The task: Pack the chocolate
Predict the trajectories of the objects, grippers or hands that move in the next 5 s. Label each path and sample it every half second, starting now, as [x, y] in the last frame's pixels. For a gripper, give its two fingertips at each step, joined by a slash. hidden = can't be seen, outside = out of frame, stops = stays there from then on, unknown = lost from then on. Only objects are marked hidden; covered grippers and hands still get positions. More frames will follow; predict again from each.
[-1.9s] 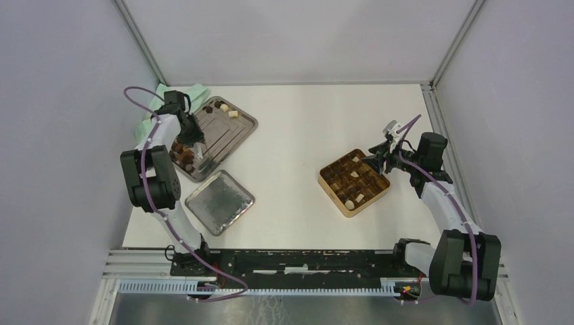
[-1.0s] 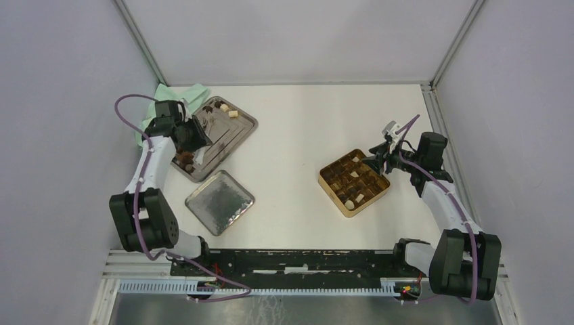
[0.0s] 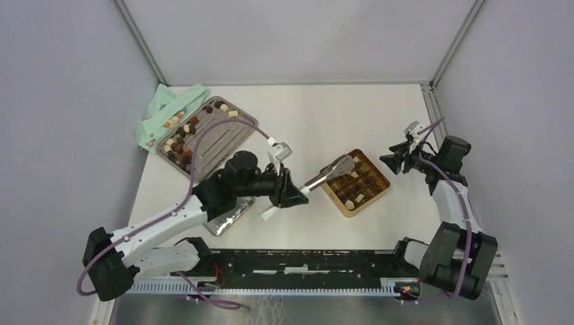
metal tongs: [309, 187] [321, 192] [332, 196] [343, 201] [304, 190] [264, 178] [224, 167] [210, 164] [196, 161] [188, 160] [194, 162]
brown chocolate piece: [187, 157] [187, 157] [187, 157] [187, 157] hidden hidden hidden hidden hidden hidden [201, 154]
robot's left gripper: [305, 196]/[308, 199] [328, 216]/[331, 220] [337, 208]/[341, 212] [338, 207]/[343, 211] [338, 205]/[344, 210] [325, 193]/[331, 197] [243, 172]/[249, 172] [193, 172]/[200, 170] [185, 173]/[192, 170] [186, 173]/[194, 168] [194, 173]/[201, 169]
robot's right gripper: [381, 156]/[389, 148] [384, 155]/[393, 147] [384, 155]/[393, 147] [384, 155]/[393, 147] [384, 155]/[393, 147] [383, 155]/[392, 147] [382, 155]/[390, 147] [372, 157]/[380, 148] stops

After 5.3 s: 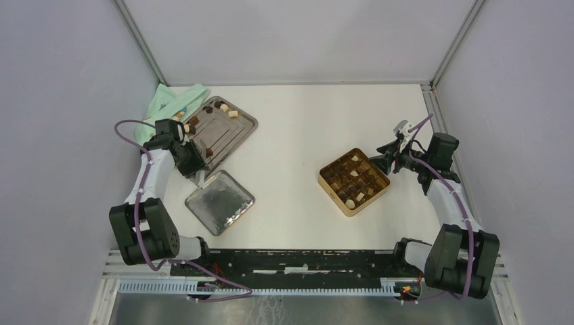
metal tongs: [199, 162] [203, 164] [212, 163] [208, 162] [204, 163] [205, 168] [211, 170] [214, 164] [215, 158] [214, 156] [220, 158]
brown chocolate piece: [209, 153] [212, 152] [223, 151] [222, 151] [222, 151] [222, 151] [222, 151] [223, 148] stops
robot's left gripper: [202, 173]/[209, 169] [204, 173]/[211, 169] [214, 172]/[220, 169] [209, 170]/[215, 167] [205, 167]/[211, 164] [206, 177]/[212, 174] [214, 180]/[219, 178] [214, 172]/[218, 170] [210, 162]/[215, 160] [215, 165]/[222, 162] [217, 167]/[225, 164]

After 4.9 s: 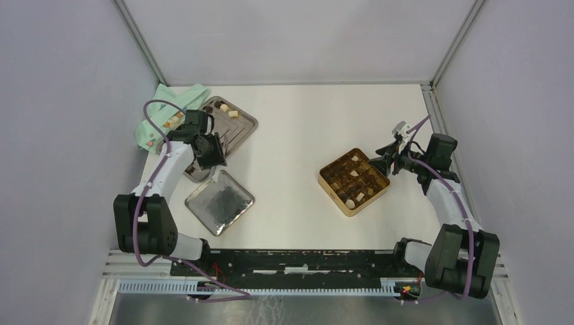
metal tongs: [220, 158] [219, 157] [218, 155] [218, 154] [217, 152] [213, 150] [212, 147] [214, 145] [214, 144] [213, 143] [210, 141]
robot's left gripper: [217, 167]/[225, 164] [216, 165]/[223, 163] [218, 168]/[225, 166] [216, 161]/[222, 159] [215, 160]/[221, 158] [211, 158]/[217, 156] [213, 156]/[219, 154] [214, 157]/[221, 154] [214, 157]/[221, 154] [214, 155]/[220, 153] [212, 152]/[218, 150]

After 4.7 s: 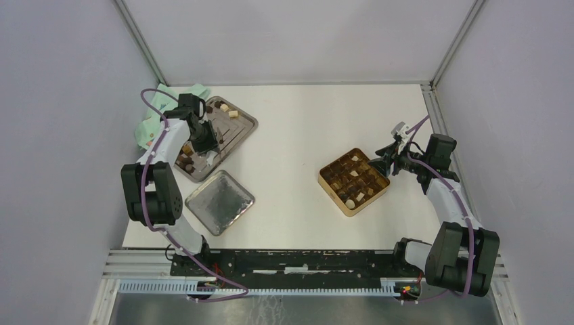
metal tongs: [213, 143] [207, 139] [229, 148] [246, 156] [253, 160] [256, 163] [261, 162] [273, 166] [308, 189] [330, 200] [335, 200]
gold chocolate box: [354, 182] [354, 182] [354, 182] [354, 182] [354, 182] [359, 184] [365, 174] [352, 178] [344, 185] stops
brown chocolate piece: [221, 141] hidden hidden [272, 128] [280, 132] [286, 133] [293, 130] [309, 133] [348, 165] [367, 181] [369, 185]
robot's left gripper: [214, 155]/[220, 152] [210, 148]/[215, 146] [227, 149]/[232, 147] [249, 166]/[253, 165] [253, 169]/[257, 168] [257, 171]/[261, 171] [261, 170]/[264, 171] [273, 174]/[276, 176] [307, 199]/[310, 201] [327, 209]/[331, 211] [333, 207]/[338, 210]
robot's right gripper: [368, 161]/[376, 152] [368, 161]/[376, 152] [375, 160]/[383, 150] [366, 164]/[374, 153] [365, 164]/[371, 158] [366, 160]/[366, 160] [372, 142]/[372, 142] [367, 154]/[367, 154] [359, 163]/[363, 162] [374, 154]/[386, 149] [378, 158]/[389, 153]

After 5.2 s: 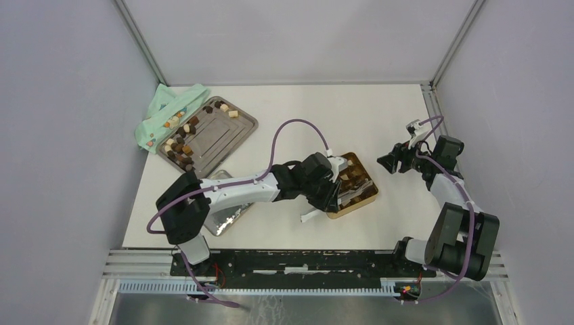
metal tongs: [337, 200] [338, 201] [329, 191] [306, 173] [295, 166] [284, 159] [279, 155] stops
robot's left gripper: [332, 208]/[337, 210] [332, 208]/[339, 212] [335, 200]/[340, 204] [291, 174]/[297, 176] [272, 163]/[284, 164] [265, 147]/[282, 147] [240, 171]/[262, 169] [229, 178]/[253, 176] [241, 183]/[252, 185] [248, 198]/[256, 201] [254, 205]/[254, 205]
robot's right gripper: [378, 159]/[389, 153] [377, 161]/[387, 155] [377, 162]/[387, 156] [377, 162]/[387, 156] [376, 162]/[386, 156] [378, 162]/[388, 155] [379, 157]/[397, 137] [363, 188]/[371, 165] [366, 181]/[376, 160] stops

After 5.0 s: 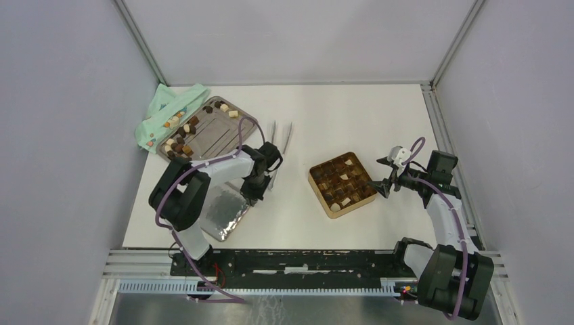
square metal box lid: [220, 210] [251, 212] [255, 214] [255, 214] [276, 216] [295, 223] [304, 227] [308, 222] [307, 216] [303, 207] [307, 214]
robot's left gripper: [253, 205]/[253, 205] [286, 204]/[289, 206] [286, 215]/[296, 221] [282, 224]/[282, 224] [294, 224]/[294, 224] [303, 233]/[303, 233] [316, 238]/[316, 238] [316, 232]/[316, 232] [311, 220]/[311, 220] [305, 213]/[305, 213] [309, 217]/[309, 217]
robot's right gripper: [366, 181]/[376, 160] [366, 181]/[376, 161] [366, 182]/[376, 162] [366, 183]/[376, 163] [365, 196]/[371, 170] [349, 215]/[343, 187] [336, 218]/[326, 197] [332, 205]/[324, 185] [330, 199]/[324, 182] [331, 201]/[325, 172] [324, 209]/[315, 187]

